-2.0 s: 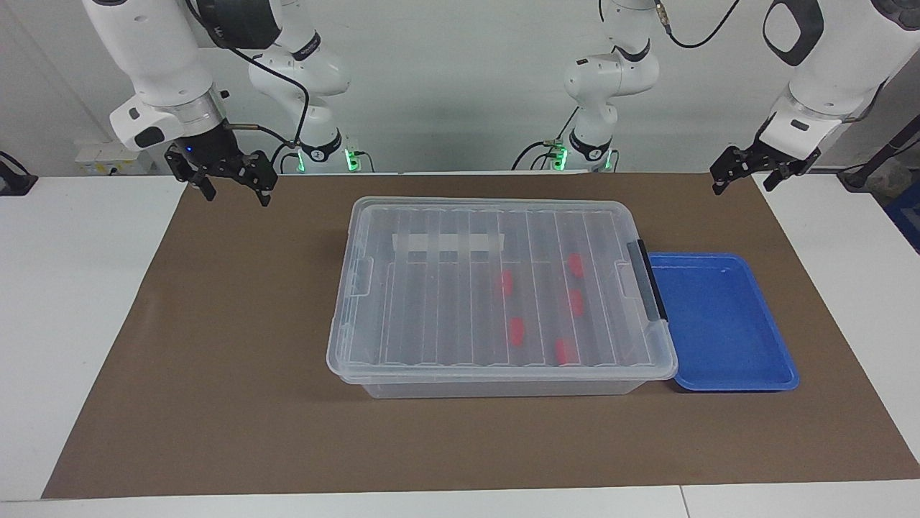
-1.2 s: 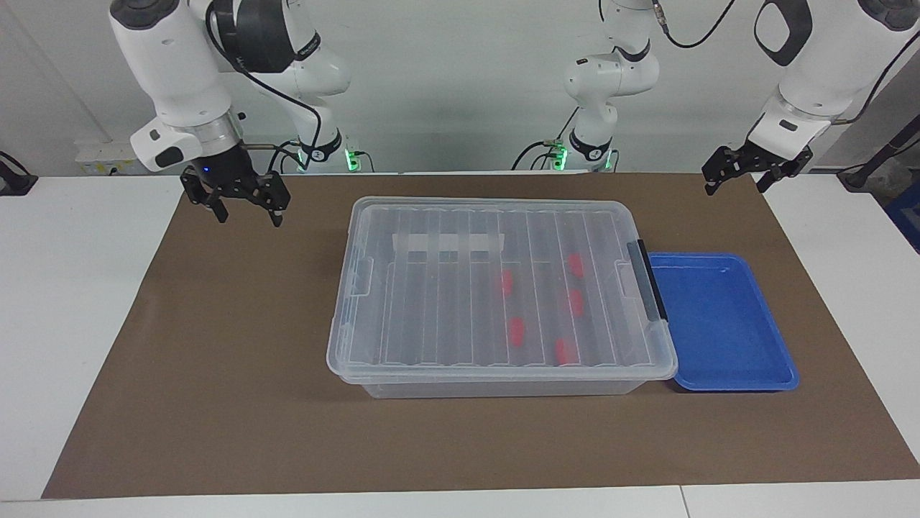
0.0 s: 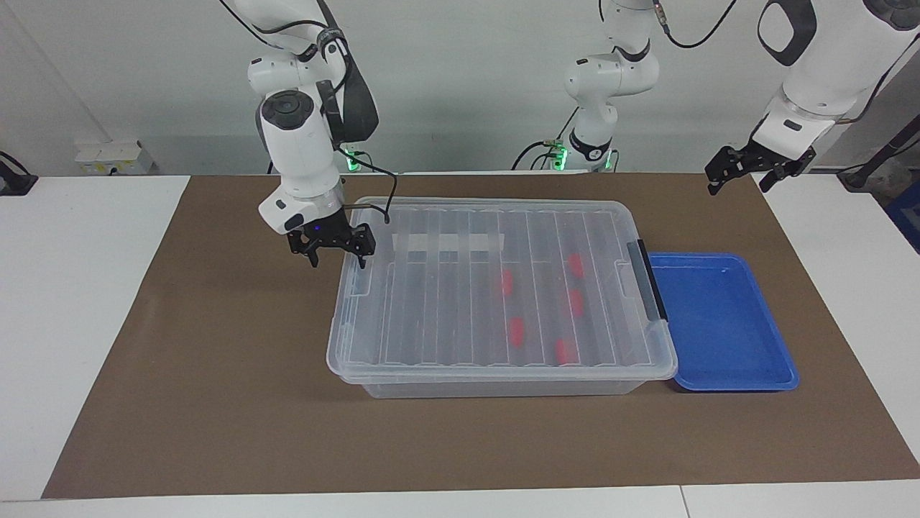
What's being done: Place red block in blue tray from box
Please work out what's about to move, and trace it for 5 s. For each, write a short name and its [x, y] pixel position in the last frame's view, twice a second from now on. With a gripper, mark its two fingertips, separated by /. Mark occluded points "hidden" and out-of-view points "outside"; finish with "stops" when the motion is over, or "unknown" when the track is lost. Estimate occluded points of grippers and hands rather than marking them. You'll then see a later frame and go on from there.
clear plastic lid: [499, 285] [479, 285] [431, 285] [389, 285] [381, 285] [374, 285] stops
red block: [574, 304] [574, 304] [574, 304] [574, 304] [574, 304] [574, 304] [575, 304] [594, 289] [631, 256] [729, 258] [733, 282]
robot's left gripper: [716, 191]/[763, 187] [716, 190]/[763, 187] [706, 190]/[754, 187] [619, 233]/[656, 220] [584, 293]/[618, 279] [559, 305]/[592, 294] [559, 307]/[588, 300] [571, 303]/[584, 300] [605, 255]/[619, 249] [724, 251]/[739, 248] [718, 282]/[732, 280]
robot's right gripper: [317, 264]/[361, 265] [284, 263]/[329, 262] [232, 261]/[278, 258] [205, 262]/[252, 256] [195, 262]/[243, 256] [191, 262]/[239, 256] [187, 261]/[235, 256] [194, 252]/[242, 252] [236, 227]/[282, 233] [222, 200]/[272, 208] [218, 197]/[267, 207]

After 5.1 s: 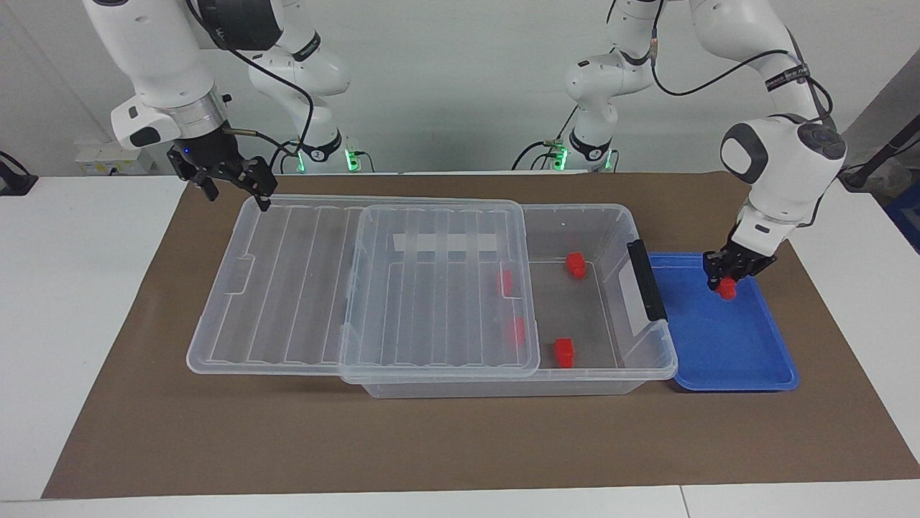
clear plastic lid: [371, 285] [371, 285] [371, 285] [371, 285] [371, 285] [371, 285] [371, 285] [389, 285] [442, 285] [483, 285] [496, 285]
red block: [726, 288] [719, 301] [715, 308] stops
robot's left gripper: [713, 287]/[728, 286] [706, 308]/[720, 308] [704, 310]/[718, 310] [701, 312]/[714, 312] [690, 308]/[726, 309] [736, 244]/[780, 245] [716, 187]/[765, 185] [705, 171]/[752, 167] [693, 184]/[740, 182] stops
robot's right gripper: [216, 197]/[265, 207] [215, 197]/[263, 207] [217, 198]/[262, 207] [197, 228]/[202, 229] [160, 253]/[160, 254] [169, 261]/[169, 261] [198, 266]/[199, 266] [230, 268]/[231, 269] [287, 266]/[288, 266] [325, 260]/[326, 260] [339, 257]/[339, 257]

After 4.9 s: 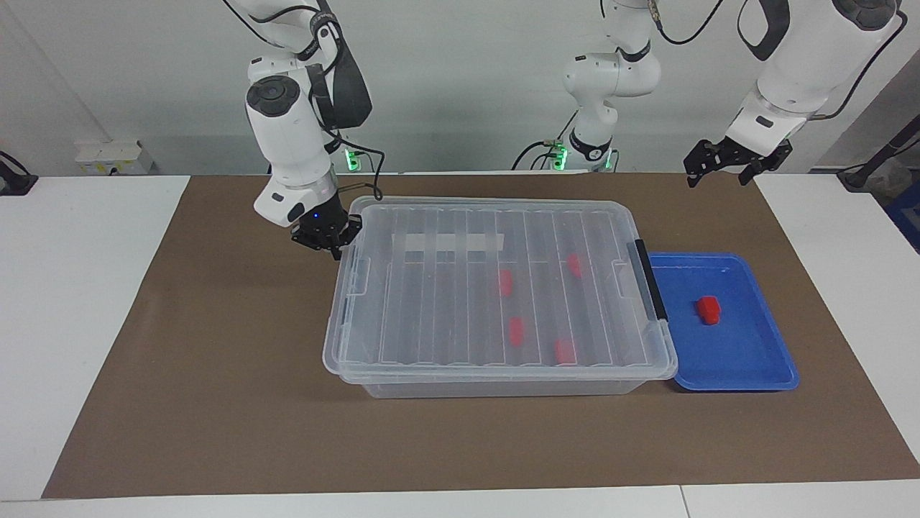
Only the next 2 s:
robot's right gripper: [338, 257]/[339, 257] [327, 257]/[328, 257] [268, 250]/[277, 250] [215, 218]/[259, 224] [206, 195]/[256, 204]

